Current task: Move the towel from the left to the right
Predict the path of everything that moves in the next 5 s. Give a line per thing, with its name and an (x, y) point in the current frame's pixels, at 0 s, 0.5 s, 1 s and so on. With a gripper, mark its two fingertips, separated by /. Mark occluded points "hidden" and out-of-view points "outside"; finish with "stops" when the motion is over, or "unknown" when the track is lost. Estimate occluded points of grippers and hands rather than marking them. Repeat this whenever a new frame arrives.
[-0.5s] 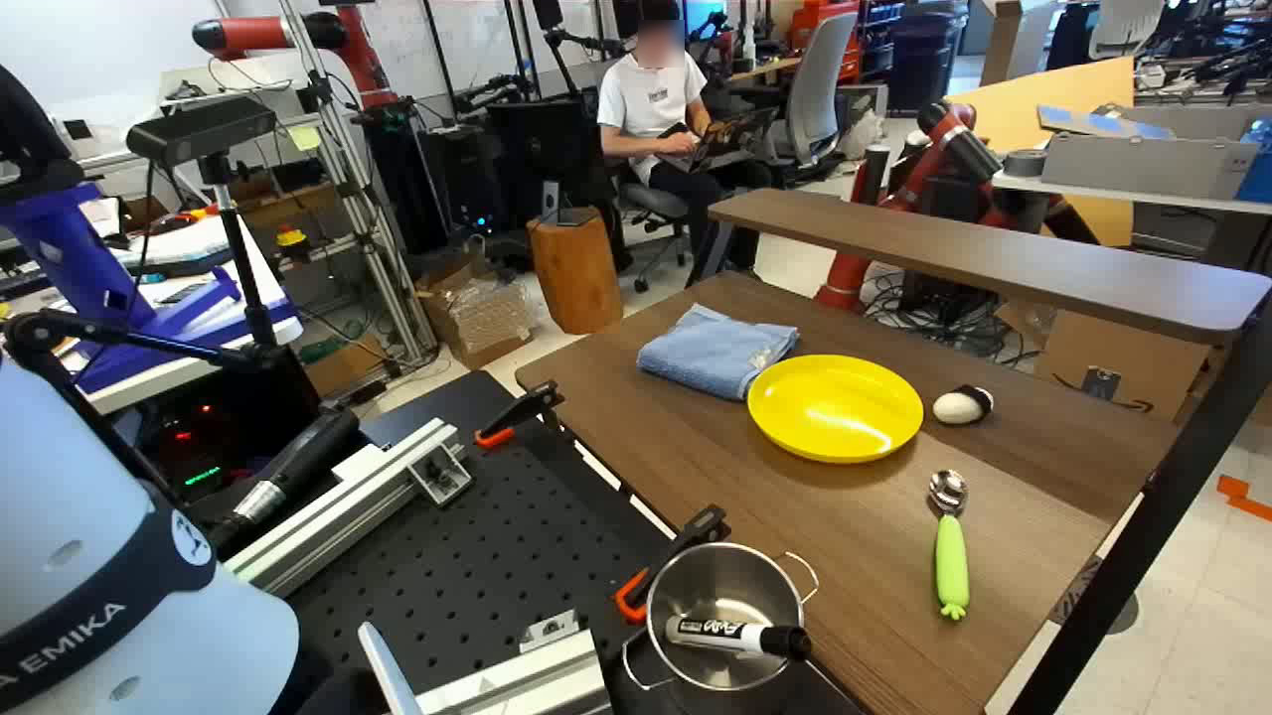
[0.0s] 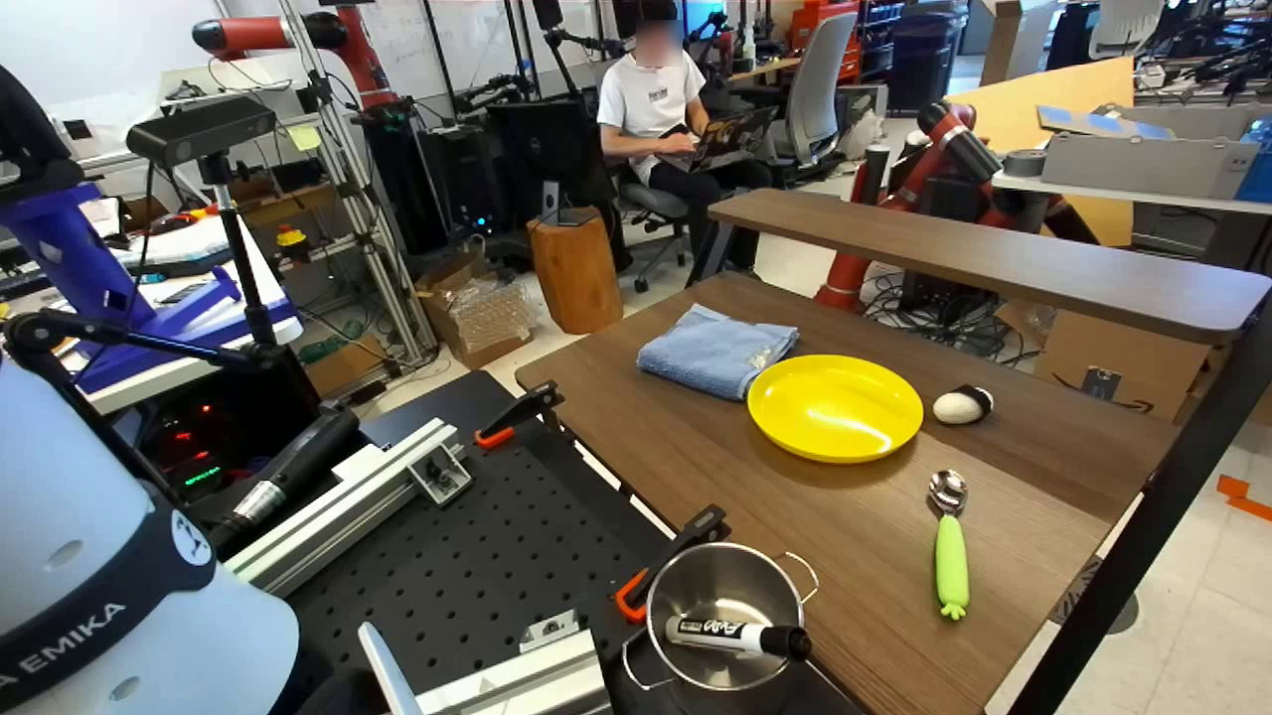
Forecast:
gripper: (632, 32)/(557, 26) (630, 37)/(557, 31) (672, 82)/(604, 74) (722, 135)/(660, 130) (736, 192)/(678, 182) (751, 248)/(696, 233) (760, 299)/(707, 281) (754, 323)/(704, 304) (747, 344)/(699, 325) (742, 351)/(693, 335) (722, 366)/(674, 354)

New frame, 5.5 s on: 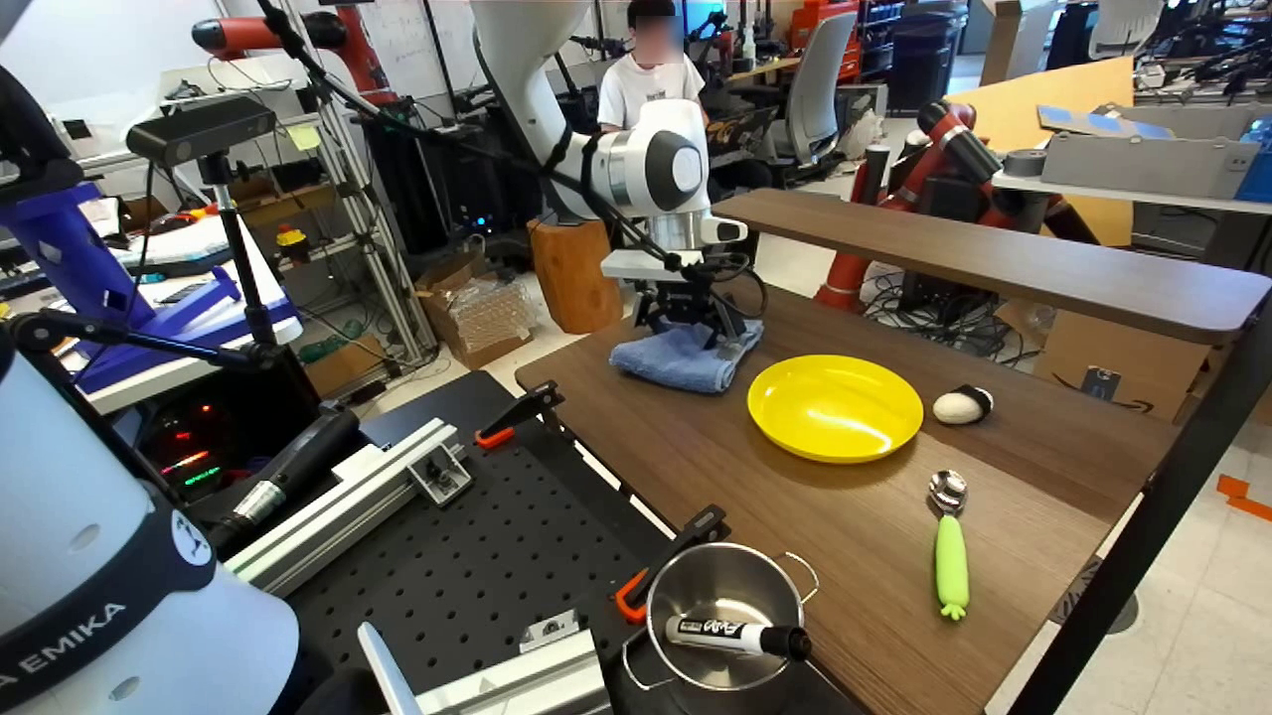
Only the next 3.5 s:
folded blue towel: (688, 353) (680, 365) (682, 386) (686, 411) (694, 437) (696, 441) (700, 423) (702, 415)
yellow plate: (835, 407) (835, 407) (837, 409) (846, 415) (872, 431) stops
gripper: (715, 364)/(665, 357) (706, 372)/(654, 368) (714, 393)/(660, 386) (720, 415)/(663, 406) (730, 438)/(671, 425) (730, 441)/(671, 428) (732, 409)/(672, 396) (734, 337)/(672, 325)

